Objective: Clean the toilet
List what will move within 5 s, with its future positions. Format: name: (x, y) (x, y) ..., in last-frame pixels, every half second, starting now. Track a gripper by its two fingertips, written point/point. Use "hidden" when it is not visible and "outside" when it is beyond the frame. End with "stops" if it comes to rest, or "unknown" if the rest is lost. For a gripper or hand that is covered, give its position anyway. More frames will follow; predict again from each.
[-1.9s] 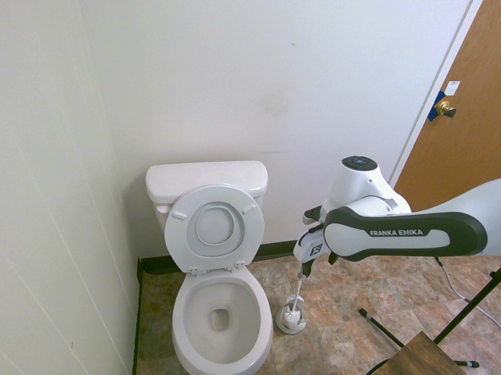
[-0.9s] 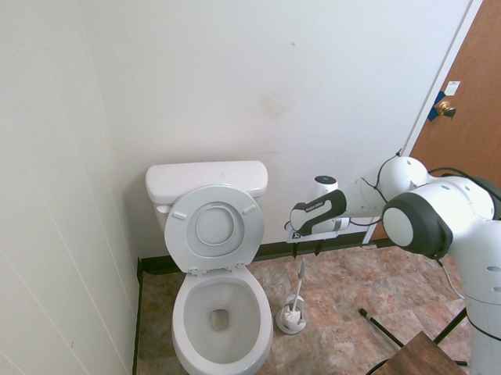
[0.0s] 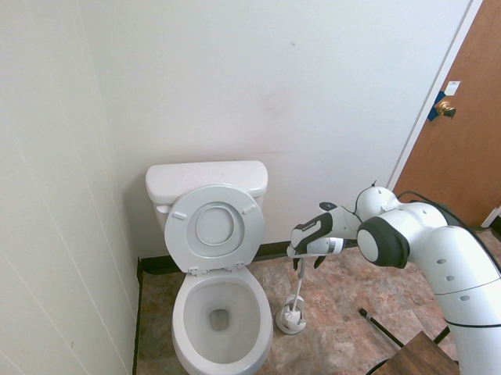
white toilet brush: (296, 297) (296, 297) (296, 297) (297, 297) (300, 297) (305, 297) (309, 294) (309, 284) (309, 275) (265, 282) (230, 297)
robot gripper: (295, 270)/(315, 268) (291, 272)/(310, 270) (295, 271)/(306, 270) (299, 271)/(306, 270) (306, 273)/(310, 271) (314, 276)/(318, 275) (319, 275)/(323, 273) (321, 269)/(325, 265) (323, 262)/(327, 257) (280, 268)/(285, 263) (237, 283)/(241, 280)

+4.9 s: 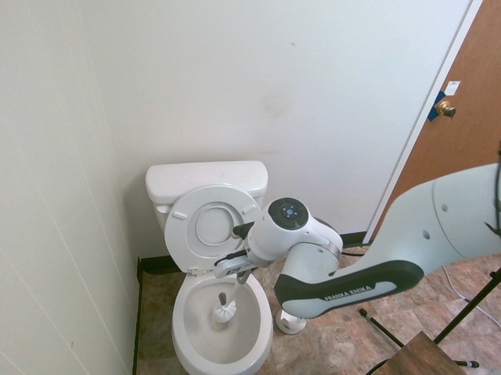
white toilet brush: (232, 297) (219, 298) (207, 296) (206, 306) (226, 324) (247, 293) (222, 291) (213, 294) (225, 273) (250, 264) (281, 270)
robot gripper: (240, 283)/(243, 279) (222, 286)/(226, 283) (208, 287)/(212, 285) (206, 300)/(210, 297) (230, 322)/(234, 319) (252, 285)/(256, 283) (223, 277)/(228, 275) (213, 275)/(218, 273) (228, 256)/(233, 254) (255, 248)/(260, 245) (286, 253)/(291, 251)

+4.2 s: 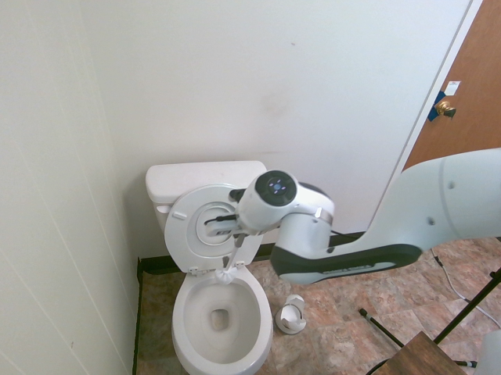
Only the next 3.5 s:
white toilet brush: (231, 260) (262, 266) (293, 272) (321, 278) (306, 290) (300, 296) (297, 299) (296, 299)
robot gripper: (236, 245)/(241, 242) (268, 250)/(272, 248) (299, 255)/(304, 253) (327, 261)/(331, 259) (309, 270)/(313, 268) (302, 274)/(307, 273) (299, 278)/(303, 277) (297, 280)/(302, 280)

